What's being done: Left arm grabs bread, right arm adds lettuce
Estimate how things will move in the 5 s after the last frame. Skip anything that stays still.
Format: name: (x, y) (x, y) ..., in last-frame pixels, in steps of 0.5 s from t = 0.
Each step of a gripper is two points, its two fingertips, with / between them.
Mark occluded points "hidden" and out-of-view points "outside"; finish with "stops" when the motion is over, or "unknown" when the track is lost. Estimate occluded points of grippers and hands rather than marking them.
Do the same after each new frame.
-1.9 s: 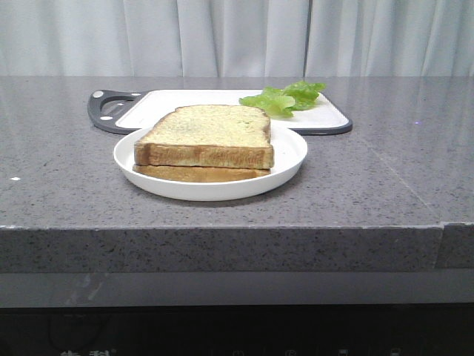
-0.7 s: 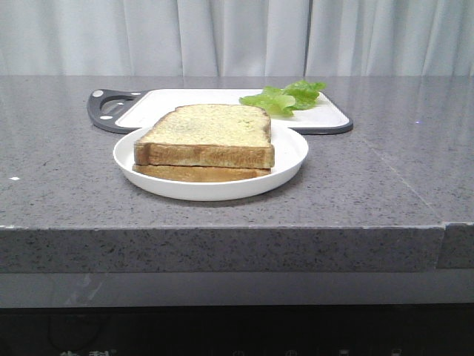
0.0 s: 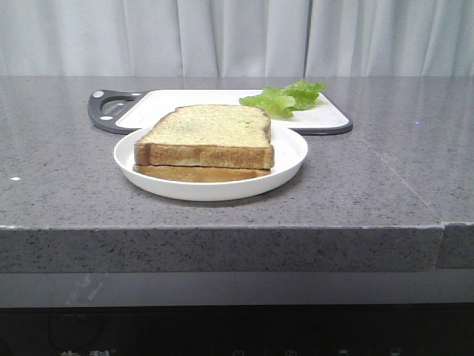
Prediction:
top slice of toasted bread: (206, 136) (206, 136) (206, 136) (206, 136) (206, 136) (207, 135) (208, 135) (188, 89) (110, 54) (23, 23) (3, 16)
robot's left gripper: outside outside outside (27, 65)/(61, 42) (152, 109)/(185, 88) (168, 140)/(200, 121) (179, 134)/(187, 129) (170, 84)/(173, 81) outside outside outside
robot's right gripper: outside outside outside outside outside outside outside outside outside (372, 27)/(404, 45) (312, 72)/(337, 86)

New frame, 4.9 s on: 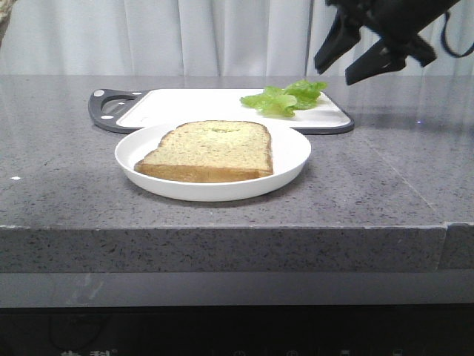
top slice of toasted bread: (3, 16) (3, 16) (3, 13) (3, 13) (3, 14) (10, 17) (50, 25) (178, 62) (202, 101) (202, 109) (203, 111)
green lettuce leaf: (284, 99) (281, 99) (269, 94) (224, 63) (190, 58) (197, 123) (204, 134) (202, 136) (200, 143) stops
robot's left gripper: outside outside outside outside outside outside outside (157, 27)/(160, 24) (168, 87)/(171, 84) (164, 103)/(180, 88) (58, 37)/(89, 19)
robot's right gripper: (318, 65)/(344, 80) (287, 86)/(309, 98) (291, 84)/(294, 85) outside (226, 46)/(228, 49) (235, 108)/(245, 113) (313, 42)/(336, 50) outside outside/(438, 7) outside/(437, 6) outside

